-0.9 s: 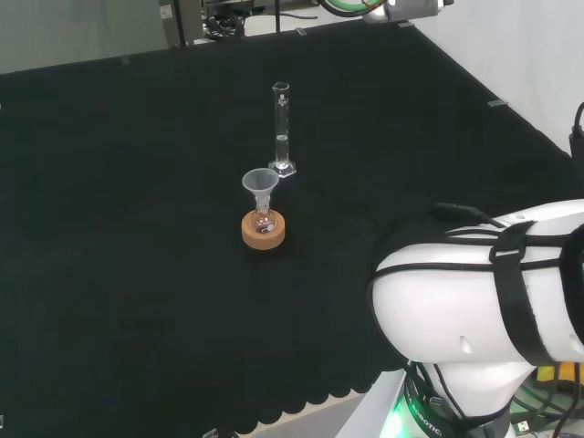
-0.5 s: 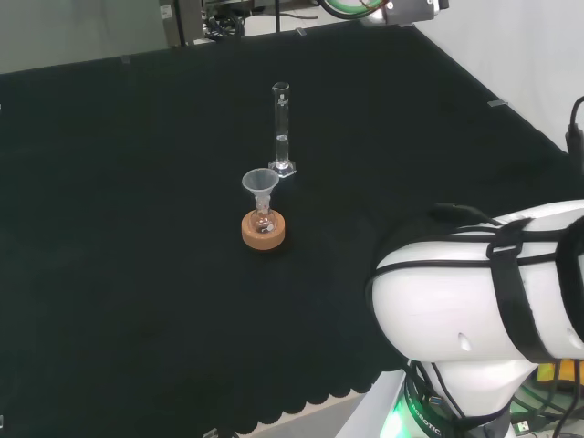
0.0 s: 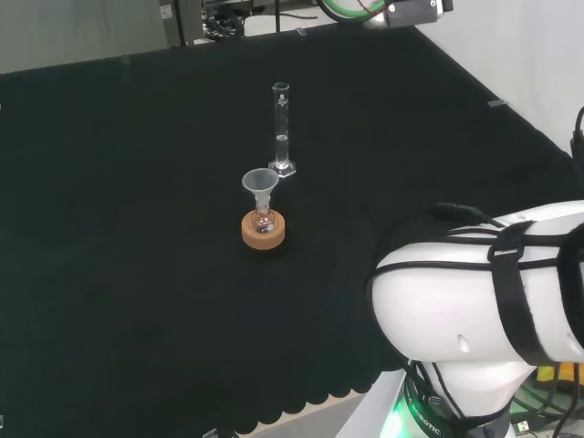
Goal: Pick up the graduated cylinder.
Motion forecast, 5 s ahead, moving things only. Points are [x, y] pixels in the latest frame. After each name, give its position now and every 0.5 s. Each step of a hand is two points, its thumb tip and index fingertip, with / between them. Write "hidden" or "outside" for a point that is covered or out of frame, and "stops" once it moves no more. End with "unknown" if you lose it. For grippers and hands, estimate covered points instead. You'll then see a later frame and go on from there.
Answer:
black and white robot hand: outside outside [296, 28]/[315, 4] [285, 60]/[304, 26] [278, 68]/[298, 30] [275, 70]/[294, 30] [283, 84]/[297, 42] [289, 103]/[297, 64] [288, 118]/[291, 84] [285, 126]/[283, 93] [276, 131]/[273, 96]

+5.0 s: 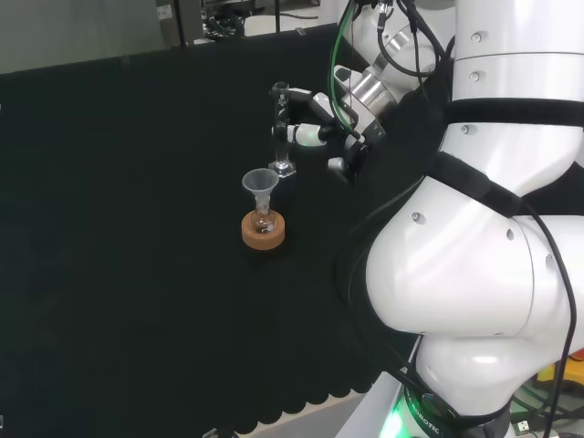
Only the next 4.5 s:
black and white robot hand: [276, 131]/[273, 96] [276, 132]/[271, 100] [275, 133]/[269, 104] [276, 134]/[267, 109] [277, 135]/[270, 112] [277, 133]/[269, 110] [277, 133]/[268, 112] [276, 134]/[267, 112] [276, 135]/[268, 115] [277, 131]/[272, 115]

